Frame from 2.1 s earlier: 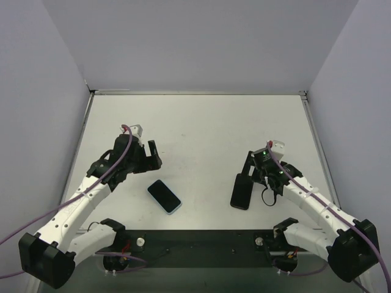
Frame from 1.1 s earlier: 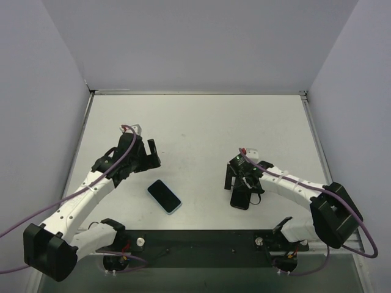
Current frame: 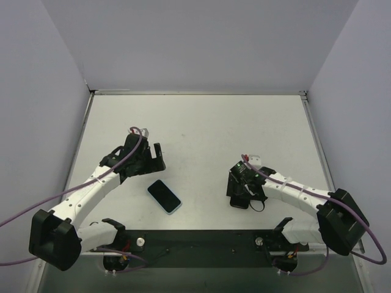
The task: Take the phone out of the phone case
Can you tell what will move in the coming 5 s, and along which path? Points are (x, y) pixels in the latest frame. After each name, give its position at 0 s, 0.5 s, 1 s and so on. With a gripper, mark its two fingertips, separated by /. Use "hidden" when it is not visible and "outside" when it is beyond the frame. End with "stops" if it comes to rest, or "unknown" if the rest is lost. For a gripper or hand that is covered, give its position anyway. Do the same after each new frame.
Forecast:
black phone in dark case: (242, 192) (242, 192) (242, 192) (242, 191) (234, 191) (227, 194) (223, 195) (213, 177) (200, 153) (198, 154) (197, 152)
robot's left gripper: (145, 170)/(164, 167) (152, 174)/(171, 170) (153, 174)/(172, 171) (158, 175)/(177, 173) (182, 175)/(199, 173) (205, 185)/(219, 180) (222, 189)/(222, 189) (206, 169)/(207, 168) (195, 144)/(195, 143) stops
robot's right gripper: (232, 195)/(255, 199) (231, 194)/(250, 197) (228, 194)/(251, 198) (231, 196)/(251, 199) (229, 195)/(246, 198) (217, 201)/(233, 201) (216, 201)/(231, 202) (217, 180)/(236, 182) (208, 167)/(216, 170) (210, 168)/(212, 171) (211, 164)/(212, 165)

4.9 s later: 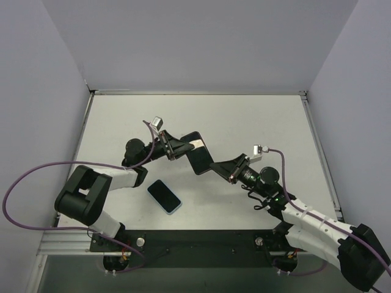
black phone in dark case: (197, 153) (193, 146) (191, 126) (189, 113) (185, 106) (181, 102) (179, 99) (175, 94) (172, 93) (178, 102) (186, 113)
robot's left gripper: (194, 147)/(194, 146) (190, 142)/(190, 141) (186, 119)/(185, 117) (185, 108)/(184, 107) (180, 102)/(179, 101) (176, 98)/(175, 97) (173, 95)/(172, 94) (169, 92)/(168, 91) (166, 90)/(165, 90) (168, 92)/(167, 91) (181, 107)/(180, 106)
robot's right gripper: (211, 164)/(212, 165) (208, 154)/(208, 156) (208, 127)/(207, 130) (209, 115)/(207, 117) (208, 107)/(205, 110) (206, 100)/(202, 103) (205, 96)/(201, 100) (201, 90)/(197, 94) (200, 89)/(195, 92) (199, 94)/(195, 97) (210, 118)/(208, 121)

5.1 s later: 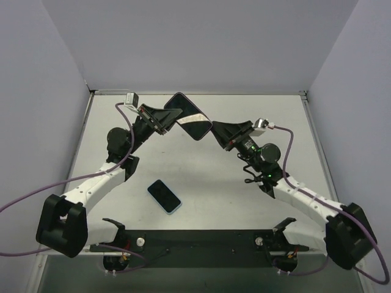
black phone in dark case: (188, 116) (193, 128) (198, 138) (197, 138) (196, 137) (196, 138) (195, 138) (195, 138) (196, 138) (196, 139) (199, 141)
robot's left gripper: (182, 110)/(182, 109) (188, 125)/(187, 125) (194, 131)/(193, 130) (194, 131)/(193, 130) (193, 129)/(192, 129) (192, 130)/(191, 129) (192, 130)/(191, 129) (192, 130)/(191, 129) (193, 130)/(192, 130) (193, 131)/(192, 130) (196, 134)/(196, 133)
robot's right gripper: (213, 122)/(211, 125) (232, 147)/(238, 153) (218, 153)/(224, 154) (211, 152)/(218, 152) (211, 145)/(219, 147) (215, 144)/(222, 145) (209, 144)/(217, 145) (204, 148)/(212, 150) (216, 147)/(224, 148) (206, 149)/(215, 149) (219, 145)/(234, 146)

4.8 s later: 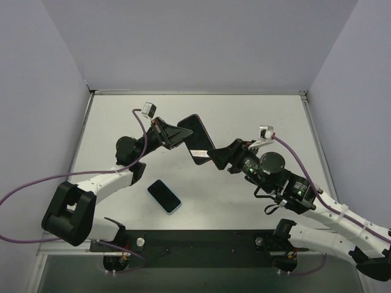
black phone in dark case: (197, 139) (203, 145) (203, 146) (203, 141) (215, 131) (216, 129) (214, 130) (213, 130) (210, 129) (207, 127) (199, 122)
robot's left gripper: (193, 131)/(193, 131) (201, 136)/(200, 135) (201, 139)/(201, 138) (201, 132)/(201, 130) (194, 153)/(195, 146) (202, 160)/(201, 151) (202, 150)/(200, 143) (203, 145)/(201, 140) (203, 144)/(203, 143) (200, 140)/(200, 139) (195, 136)/(195, 134)
robot's right gripper: (209, 150)/(221, 151) (204, 148)/(216, 149) (205, 154)/(209, 154) (207, 143)/(208, 144) (221, 134)/(221, 137) (220, 131)/(220, 133) (218, 133)/(217, 135) (216, 135)/(216, 137) (216, 134)/(216, 136) (212, 131)/(210, 134) (204, 128)/(202, 131)

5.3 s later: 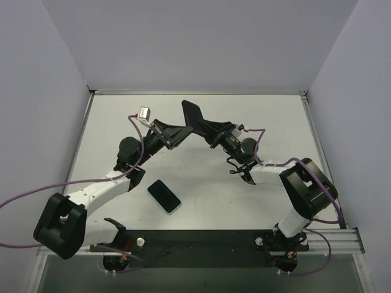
black phone in dark case: (194, 118) (192, 112) (189, 103) (186, 98) (175, 99) (165, 134) (177, 154) (195, 145) (199, 147) (196, 152) (193, 155)
robot's left gripper: (193, 129)/(193, 128) (191, 122)/(191, 121) (188, 116)/(188, 114) (187, 110)/(186, 108) (183, 100)/(182, 99) (187, 107)/(187, 107) (174, 127)/(174, 127) (166, 137)/(163, 134) (184, 157)/(180, 144) (187, 154)/(183, 143) (189, 148)/(189, 147)
robot's right gripper: (199, 121)/(197, 124) (198, 116)/(196, 119) (194, 111)/(191, 114) (192, 105)/(189, 108) (187, 96)/(183, 99) (162, 140)/(161, 144) (190, 145)/(189, 149) (204, 140)/(203, 144) (204, 152)/(204, 155) (203, 155)/(203, 157) (199, 161)/(198, 163)

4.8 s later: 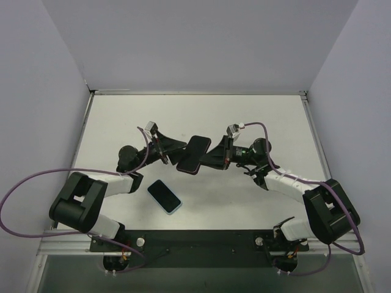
black phone in dark case: (194, 155) (192, 156) (192, 155) (192, 151) (191, 151) (190, 150) (189, 149) (192, 144) (197, 136) (195, 133) (194, 132)
robot's left gripper: (190, 151)/(187, 143) (189, 147)/(189, 147) (188, 146)/(188, 146) (187, 144)/(187, 143) (187, 144)/(187, 143) (184, 142)/(184, 141) (184, 142)/(184, 142) (182, 144)/(181, 140) (186, 153)/(183, 147) (186, 147)/(183, 142) (184, 144)/(183, 142)
robot's right gripper: (200, 159)/(199, 161) (199, 161)/(199, 164) (199, 166)/(199, 171) (192, 169)/(193, 172) (195, 169)/(195, 170) (195, 164)/(199, 167) (191, 160)/(193, 162) (196, 149)/(196, 151) (199, 138)/(198, 140) stops

